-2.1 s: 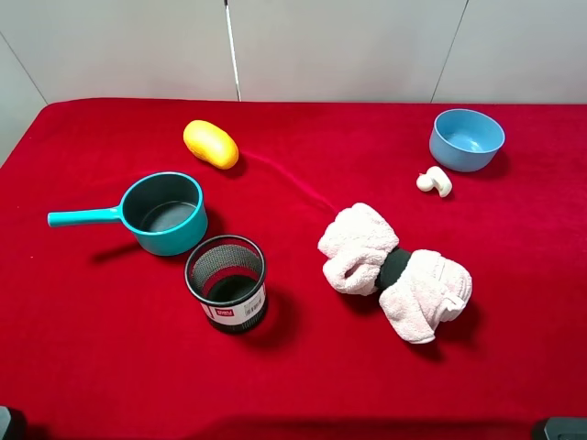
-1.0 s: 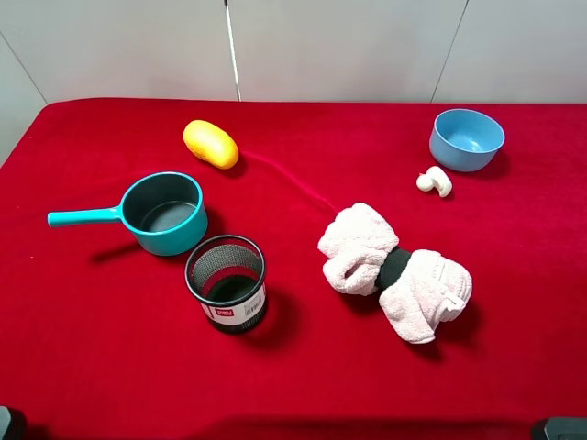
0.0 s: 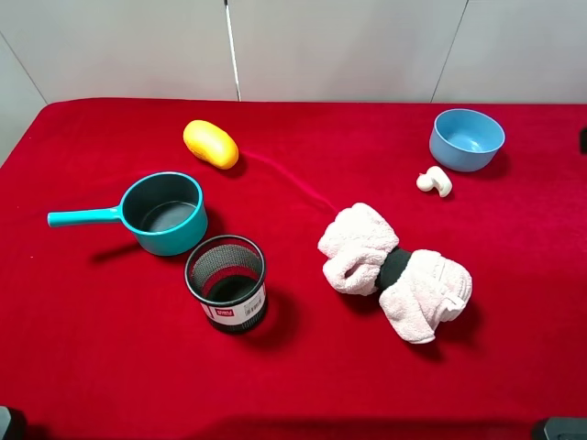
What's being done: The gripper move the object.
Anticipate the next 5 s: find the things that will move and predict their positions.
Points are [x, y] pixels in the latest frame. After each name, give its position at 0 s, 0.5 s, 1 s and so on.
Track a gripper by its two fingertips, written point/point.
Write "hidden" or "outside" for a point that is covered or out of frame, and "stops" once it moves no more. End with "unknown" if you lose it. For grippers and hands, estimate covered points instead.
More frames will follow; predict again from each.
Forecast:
black robot gripper: [582, 151]/[585, 179] [545, 127]/[585, 150] [505, 117]/[572, 140] [459, 119]/[536, 142] [422, 140]/[490, 164] [408, 160]/[470, 183] [403, 172]/[463, 194] [407, 178]/[456, 197] [414, 183]/[447, 196] [416, 184]/[446, 195] [419, 182]/[447, 193]

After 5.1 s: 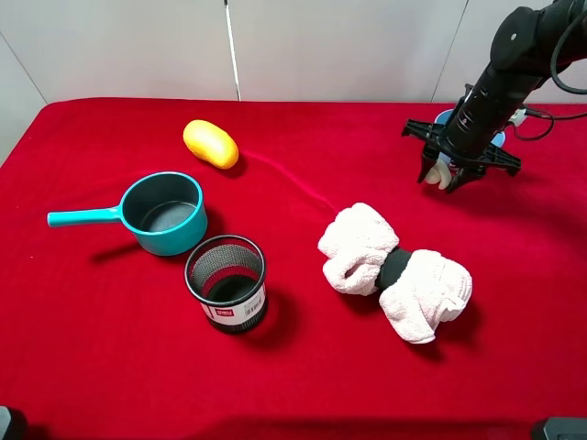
white toy mushroom: [438, 173] [423, 167] [406, 143] [387, 116] [349, 95] [317, 88] [295, 103] [282, 120] [279, 126] [280, 125] [279, 133]
black robot gripper: [419, 181]/[448, 192] [405, 178]/[433, 187] [388, 155]/[416, 162] [369, 129]/[398, 134] [331, 111]/[360, 113] [300, 105]/[328, 106] [279, 119]/[304, 119] [266, 134]/[288, 134] [264, 139]/[285, 138] [265, 137]/[287, 136] [265, 145]/[285, 143]

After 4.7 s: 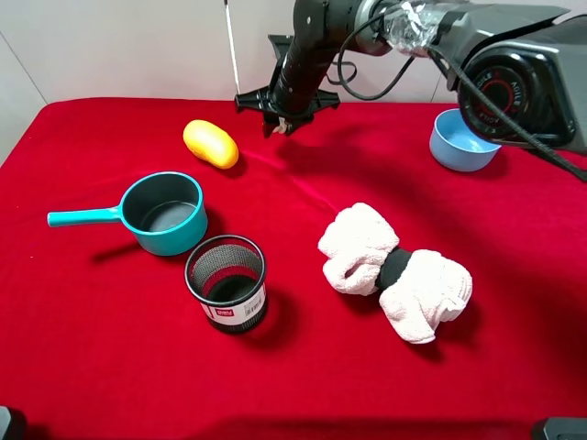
white toy mushroom: [281, 125] [278, 137] stops
black robot gripper: [266, 137]/[287, 135] [264, 149]/[285, 147] [250, 150]/[298, 146] [250, 147]/[303, 141] [255, 137]/[311, 126] [262, 128]/[321, 114] [264, 105]/[325, 91] [283, 102]/[349, 87] [333, 117]/[402, 95] [407, 136]/[483, 103] [504, 151]/[585, 115]

